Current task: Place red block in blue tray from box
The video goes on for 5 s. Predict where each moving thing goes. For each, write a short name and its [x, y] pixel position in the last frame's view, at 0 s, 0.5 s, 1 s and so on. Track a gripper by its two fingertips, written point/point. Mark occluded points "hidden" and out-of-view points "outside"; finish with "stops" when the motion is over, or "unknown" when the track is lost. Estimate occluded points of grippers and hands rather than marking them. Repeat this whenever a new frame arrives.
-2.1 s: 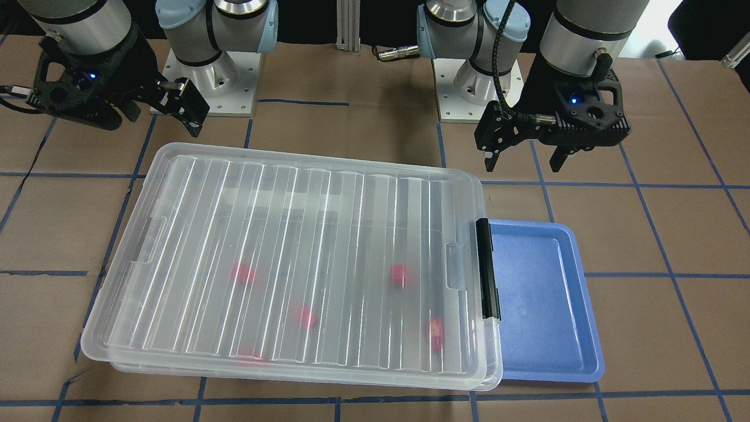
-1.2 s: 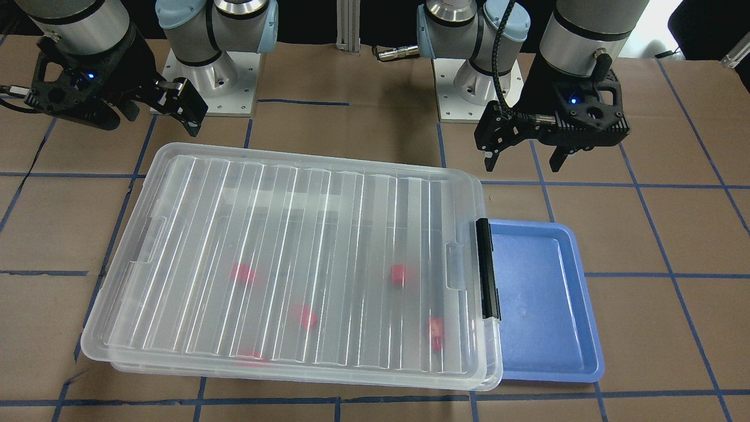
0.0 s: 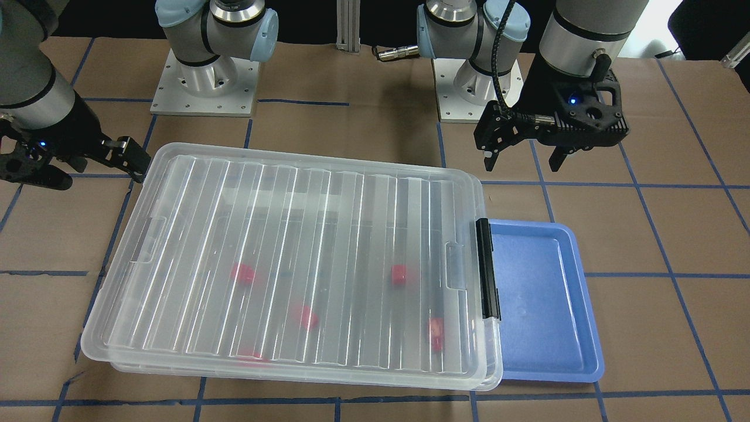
clear plastic box lid: [298, 264] [298, 264] [285, 264] [273, 265] [228, 261] [202, 259] [191, 258] [180, 257] stops
robot's left gripper: [549, 168]/[490, 168] [549, 168]/[490, 168] [548, 171]/[488, 166] [540, 174]/[480, 161] [528, 185]/[479, 152] [507, 205]/[486, 159] [473, 222]/[468, 176] [426, 258]/[429, 214] [417, 283]/[420, 240] [413, 297]/[417, 255] [411, 300]/[414, 262]
robot's right gripper: [142, 176]/[87, 166] [150, 191]/[100, 183] [154, 195]/[105, 188] [131, 199]/[80, 194] [85, 193]/[31, 190] [52, 187]/outside [27, 183]/outside outside [63, 146]/[3, 134] [165, 144]/[107, 130] [190, 142]/[135, 128]

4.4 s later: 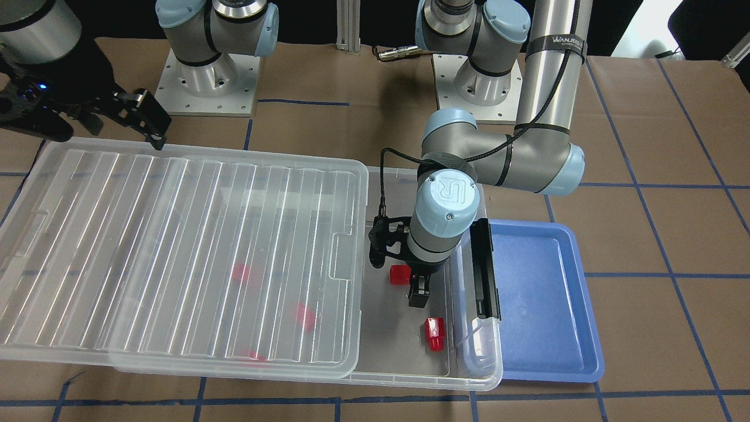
clear plastic box lid: [178, 257] [178, 257] [178, 257] [178, 257] [178, 257] [178, 257] [178, 257] [178, 257] [178, 257] [181, 257] [209, 260]
red block: [404, 274] [403, 276] [402, 277] [410, 275] [444, 263] [477, 252] [506, 245] [513, 256] [520, 267] [526, 277] [526, 277]
robot's left gripper: [414, 296]/[417, 254] [411, 300]/[414, 261] [409, 291]/[411, 271] [409, 290]/[410, 275] [422, 287]/[421, 270] [462, 261]/[460, 243] [521, 258]/[519, 240] [550, 276]/[547, 260] [539, 286]/[537, 271] [534, 286]/[533, 271] [549, 288]/[543, 247]
robot's right gripper: [157, 144]/[99, 130] [189, 142]/[134, 128] [193, 142]/[137, 129] [193, 143]/[137, 129] [193, 143]/[137, 130] [169, 149]/[111, 137] [52, 155]/outside outside outside [17, 200]/outside [39, 200]/outside

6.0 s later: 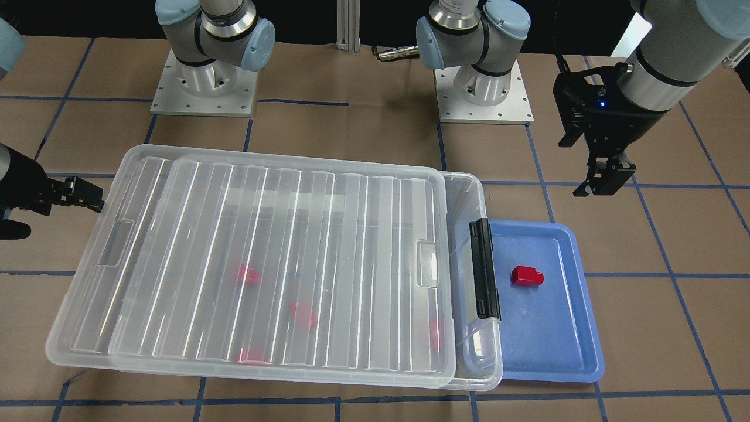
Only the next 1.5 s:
clear plastic box lid: [264, 265] [288, 267] stops
robot's left gripper: [577, 194]/[562, 149] [556, 185]/[526, 143] [513, 183]/[463, 155] [515, 164]/[457, 156]
robot's right gripper: [101, 207]/[51, 209] [121, 208]/[71, 210] [122, 194]/[67, 194] [176, 168]/[118, 162]

